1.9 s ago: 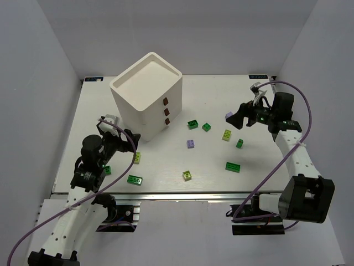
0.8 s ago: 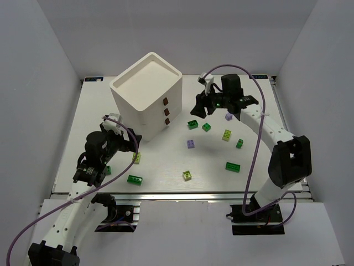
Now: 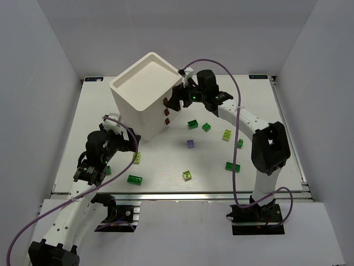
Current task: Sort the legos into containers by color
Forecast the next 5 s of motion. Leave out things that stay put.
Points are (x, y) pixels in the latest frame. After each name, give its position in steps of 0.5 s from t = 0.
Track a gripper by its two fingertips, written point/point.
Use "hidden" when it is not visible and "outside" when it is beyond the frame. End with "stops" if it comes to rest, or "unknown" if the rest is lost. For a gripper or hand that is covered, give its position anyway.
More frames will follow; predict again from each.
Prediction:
white drawer with brown tab: (149, 89) (149, 89) (148, 89) (147, 89) (149, 90) (156, 96) (160, 99) stops
robot's left gripper: (122, 132)/(140, 136) (122, 132)/(140, 136) (122, 132)/(140, 136) (122, 132)/(140, 136) (122, 132)/(140, 136) (123, 133)/(140, 136) (124, 135)/(141, 137) (123, 144)/(138, 140) (127, 153)/(140, 149) (132, 158)/(142, 156) (133, 154)/(140, 152)
robot's right gripper: (166, 105)/(175, 98) (164, 103)/(171, 97) (163, 103)/(168, 99) (162, 103)/(164, 101) (164, 103)/(164, 103) (173, 110)/(173, 110) (173, 121)/(181, 114) (186, 135)/(193, 122) (196, 148)/(199, 140) (198, 149)/(200, 141) (199, 148)/(202, 141)

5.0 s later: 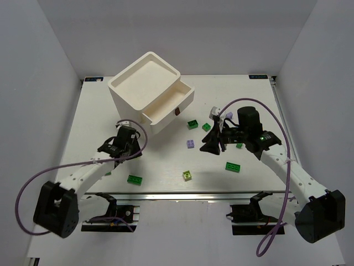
lime rectangular lego brick: hidden (140, 126) hidden hidden (166, 108) (166, 108) (166, 108) (166, 108) (166, 108) hidden hidden
lime square lego brick: (187, 176) (187, 176) (187, 176) (187, 176) (187, 176) (187, 176) (187, 176) hidden (178, 137) (166, 123) (156, 110)
robot's left gripper: (133, 154)/(140, 152) (138, 128)/(145, 127) (154, 101)/(161, 102) (157, 102)/(164, 103) (154, 97)/(164, 98) (129, 116)/(140, 118) (124, 136)/(138, 137) (117, 141)/(133, 142) (114, 142)/(131, 142) stops
robot's right gripper: (199, 148)/(202, 141) (201, 147)/(201, 147) (200, 147)/(200, 147) (200, 151)/(201, 146) (201, 161)/(200, 147) (202, 181)/(196, 164) (192, 182)/(185, 167) (187, 178)/(185, 172) (181, 157)/(179, 149) (161, 116)/(163, 108) (154, 110)/(158, 102)

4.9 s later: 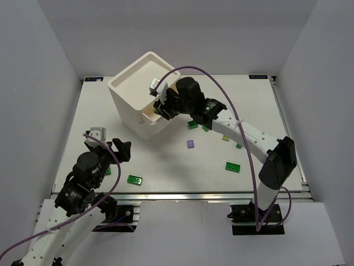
lime square lego brick: (155, 110) (161, 111) (164, 112) stops
lime rectangular lego brick: (227, 135) (227, 135) (227, 135) (227, 135) (226, 134) (225, 130) (211, 118) (175, 101) (155, 109) (149, 115) (149, 115)
robot's right gripper: (155, 111)/(158, 104) (156, 108)/(161, 99) (203, 103)/(210, 100) (219, 129)/(233, 128) (222, 135)/(236, 136) (224, 134)/(231, 135) (211, 120)/(216, 118) (171, 102)/(172, 94) (156, 115)/(156, 101) (166, 101)/(166, 101) (194, 119)/(194, 119)

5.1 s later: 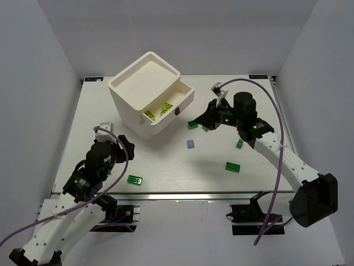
white drawer with brown tab: (160, 99) (160, 99) (160, 99) (160, 99) (159, 97) (156, 95) (150, 91) (146, 88) stops
lime rectangular lego brick: (166, 108) (166, 108) (166, 108) (166, 108) (165, 106) (162, 103) (157, 100) hidden hidden hidden hidden
lime square lego brick: (164, 112) (164, 112) (164, 112) (164, 112) (162, 111) (159, 108) (154, 104) hidden hidden hidden hidden
lime rectangular lego brick: (149, 115) (149, 115) (149, 115) (149, 115) (149, 114) (147, 113) (144, 110) hidden hidden hidden hidden
robot's right gripper: (194, 120)/(194, 120) (193, 124)/(193, 124) (194, 122)/(194, 122) (186, 112)/(186, 112) (182, 106)/(182, 106) (176, 104)/(176, 104) (169, 100)/(169, 100) (165, 97)/(165, 97) (163, 97)/(163, 97) (168, 110)/(171, 109) (165, 113)/(171, 109)

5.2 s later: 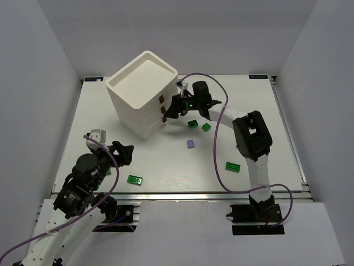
white drawer with brown tab: (147, 98) (147, 98) (148, 99) (158, 106) stops
dark green square lego brick: (107, 170) (107, 170) (107, 170) (107, 170) (107, 170) hidden hidden hidden (107, 170) (108, 169) (113, 162)
robot's left gripper: (116, 145)/(132, 145) (116, 145)/(132, 145) (116, 145)/(132, 145) (116, 145)/(132, 145) (118, 147)/(133, 146) (118, 160)/(128, 154) (112, 172)/(124, 157) (110, 177)/(118, 160) (105, 174)/(110, 159) (103, 172)/(108, 161) (107, 164)/(110, 158)
robot's right gripper: (164, 115)/(169, 112) (159, 113)/(163, 110) (163, 112)/(163, 112) (175, 121)/(175, 121) (177, 127)/(183, 120) (191, 139)/(196, 130) (199, 147)/(201, 135) (203, 145)/(205, 134) (207, 143)/(209, 133) stops

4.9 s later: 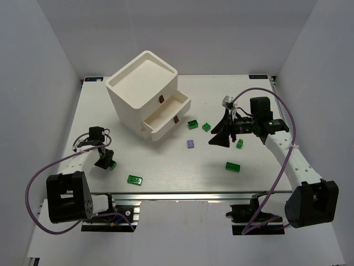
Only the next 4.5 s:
dark green square lego brick: (112, 165) (120, 150) (145, 127) (170, 104) hidden hidden hidden (154, 114) stops
robot's left gripper: (107, 166)/(110, 160) (116, 149)/(120, 144) (127, 116)/(132, 114) (167, 97)/(173, 98) (165, 100)/(172, 102) (161, 102)/(173, 105) (152, 121)/(165, 122) (133, 150)/(148, 147) (129, 154)/(146, 153) (130, 156)/(146, 154)
robot's right gripper: (208, 141)/(211, 132) (208, 141)/(211, 132) (208, 139)/(211, 131) (208, 137)/(212, 129) (210, 136)/(215, 128) (211, 135)/(216, 127) (216, 133)/(224, 125) (226, 156)/(231, 143) (232, 173)/(235, 159) (232, 169)/(233, 164)

